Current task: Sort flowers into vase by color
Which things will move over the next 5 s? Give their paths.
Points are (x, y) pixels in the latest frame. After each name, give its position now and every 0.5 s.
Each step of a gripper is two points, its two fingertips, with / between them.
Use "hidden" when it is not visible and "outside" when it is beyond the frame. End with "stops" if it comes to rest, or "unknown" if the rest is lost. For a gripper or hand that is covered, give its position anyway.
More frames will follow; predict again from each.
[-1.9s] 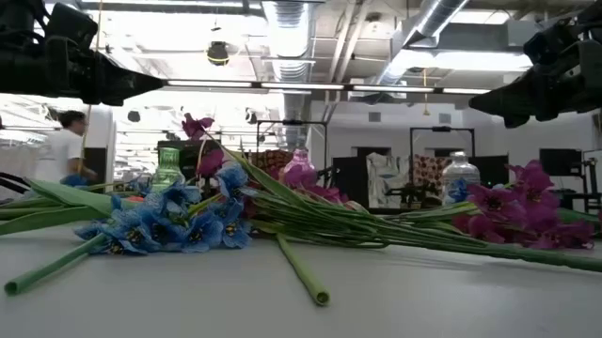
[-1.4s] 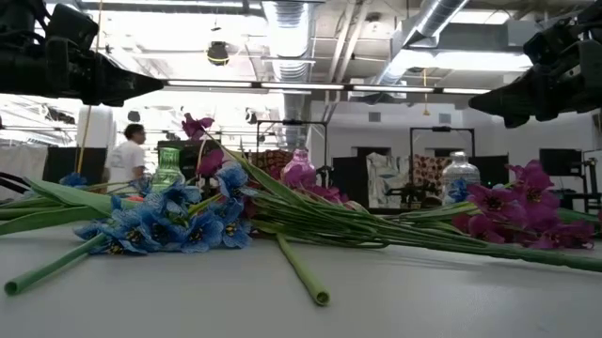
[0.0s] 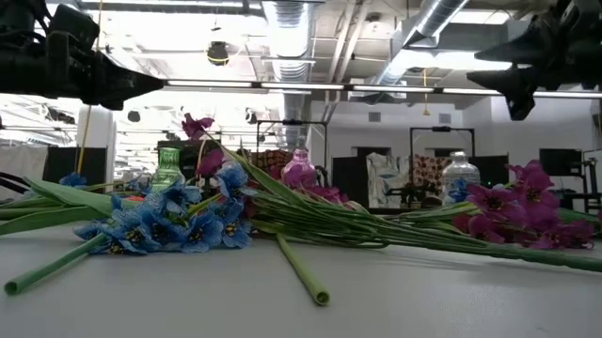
small blue flower bunch: (515, 203) (515, 203) (515, 203) (515, 203) (515, 203) (515, 202) (518, 197) (506, 163) (484, 111) (462, 59) (458, 48)
robot's right gripper: (473, 59)/(467, 79) (487, 3)/(472, 38) (531, 91)/(533, 116) (571, 163)/(575, 172) (576, 216)/(578, 214) (585, 238)/(583, 232) (587, 234)/(586, 233) (573, 196)/(573, 196) (469, 117)/(470, 119) (446, 46)/(447, 47) (462, 45)/(464, 45)

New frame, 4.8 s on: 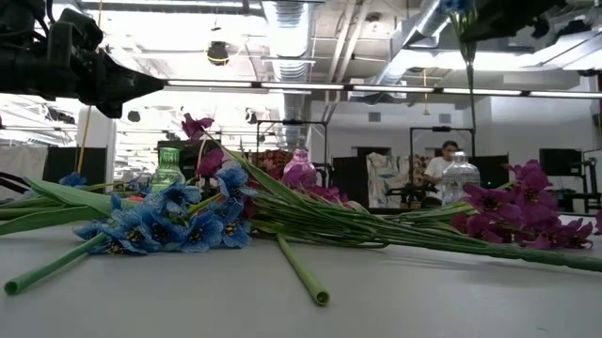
small blue flower bunch: (466, 45) (447, 52) (442, 58) (439, 66) (438, 73) (440, 76) (443, 80) (448, 120) stops
robot's left gripper: (162, 86)/(162, 86) (162, 86)/(162, 86) (162, 86)/(162, 86) (162, 86)/(162, 86) (162, 86)/(162, 86) (162, 86)/(162, 86) (162, 86)/(162, 86) (162, 86)/(162, 86) (162, 85)/(162, 85) (162, 69)/(160, 66) (153, 95)/(149, 83)
robot's right gripper: (461, 39)/(463, 40) (444, 51)/(446, 52) (440, 62)/(441, 62) (433, 70)/(435, 70) (433, 73)/(436, 73) (438, 82)/(441, 82) (440, 87)/(445, 86) (459, 109)/(473, 111) (473, 106)/(482, 119) (476, 97)/(482, 112) (473, 84)/(476, 102)

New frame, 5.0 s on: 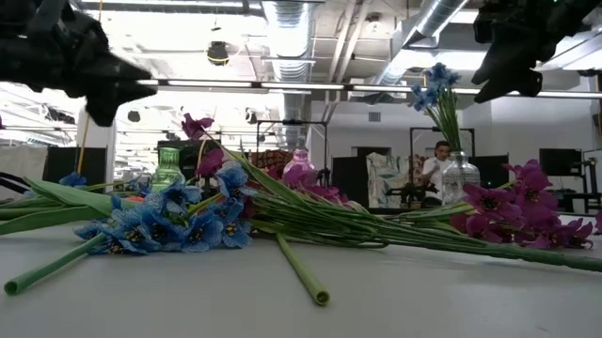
small blue flower bunch: (68, 195) (68, 195) (67, 194) (66, 192) (78, 180) (139, 128) (200, 76) (264, 41) (333, 32) (374, 31) (384, 33)
robot's left gripper: (153, 95)/(149, 83) (71, 127)/(75, 108) (33, 169)/(51, 158) outside outside (5, 215)/(6, 215) (160, 115)/(160, 114) (272, 34)/(272, 34) (339, 40)/(339, 40) (387, 36)/(387, 36) (386, 40)/(388, 34)
robot's right gripper: (473, 84)/(476, 102) (469, 109)/(473, 124) (466, 140)/(472, 150) (458, 137)/(464, 148) (458, 137)/(464, 148) (456, 137)/(462, 148) (421, 111)/(428, 127) (371, 37)/(375, 62) outside/(362, 25) (360, 1)/(359, 33) (360, 16)/(360, 20)

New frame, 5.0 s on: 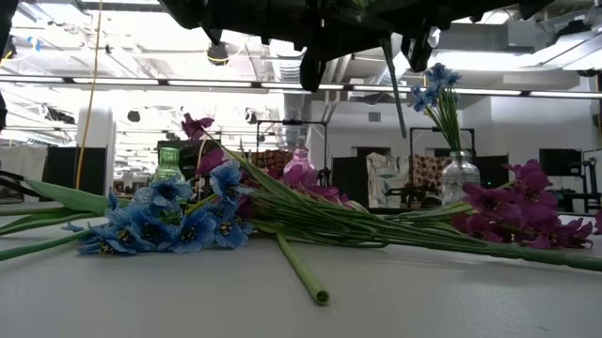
small blue flower bunch: (384, 33) (409, 26) (440, 27) (454, 39) (447, 56) (442, 75) (440, 81) (439, 86) (438, 93) (439, 106) (440, 111)
robot's left gripper: (386, 40)/(388, 33) (378, 62)/(381, 45) (367, 86)/(372, 74) (367, 85)/(372, 73) (368, 84)/(372, 72) (368, 84)/(373, 72) (368, 84)/(372, 72) (368, 84)/(373, 72) (368, 84)/(373, 72) (368, 83)/(373, 70) (348, 84)/(351, 70)
robot's right gripper: (360, 17)/(360, 19) (390, 9)/(390, 11) (425, 23)/(426, 24) (444, 42)/(446, 42) (441, 63)/(443, 64) (436, 78)/(437, 78) (432, 88)/(435, 88) (430, 90)/(433, 90) (434, 93)/(442, 92) (465, 102)/(477, 102) (499, 103)/(509, 108)

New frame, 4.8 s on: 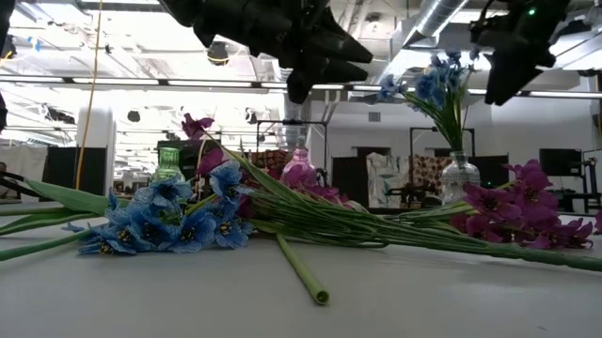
purple flower bunch: (491, 213) (491, 213) (491, 213) (491, 213) (492, 214) (493, 215) (499, 207) (501, 178) (476, 115) (428, 62) (393, 34)
robot's left gripper: (365, 75)/(369, 61) (327, 87)/(329, 74) (294, 92)/(291, 83) (293, 94)/(290, 86) (293, 95)/(290, 87) (293, 95)/(290, 87) (293, 98)/(292, 92) (308, 83)/(307, 79) (324, 64)/(322, 58) (326, 59)/(322, 53) (327, 53)/(320, 50)
robot's right gripper: (489, 105)/(500, 106) (503, 97)/(513, 106) (483, 96)/(494, 110) (448, 141)/(459, 150) (421, 195)/(434, 199) (430, 233)/(442, 232) (437, 234)/(439, 234) (445, 192)/(446, 192) (409, 123)/(411, 124) (370, 74)/(371, 76) (349, 41)/(352, 45)

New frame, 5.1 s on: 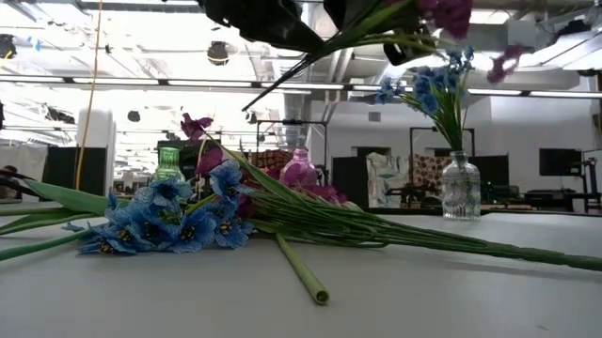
purple flower bunch: (386, 28) (372, 15) (353, 11) (347, 12) (336, 13) (290, 9) (169, 21) (155, 33) (172, 28) (187, 26) (191, 40)
robot's left gripper: (327, 51)/(320, 47) (327, 50)/(319, 47) (326, 50)/(321, 48) (322, 51)/(321, 51) (320, 46)/(320, 46) (295, 24)/(295, 24) outside (209, 7)/(209, 7) (202, 17)/(202, 17) (207, 40)/(207, 40) (207, 75)/(207, 75)
robot's right gripper: (349, 37)/(352, 41) (341, 23)/(345, 27) (320, 8)/(323, 12) (319, 7)/(324, 14) (320, 1)/(325, 10) outside/(329, 17) outside outside/(375, 1) (386, 22)/(385, 41) (377, 29)/(377, 48) (369, 52)/(370, 70)

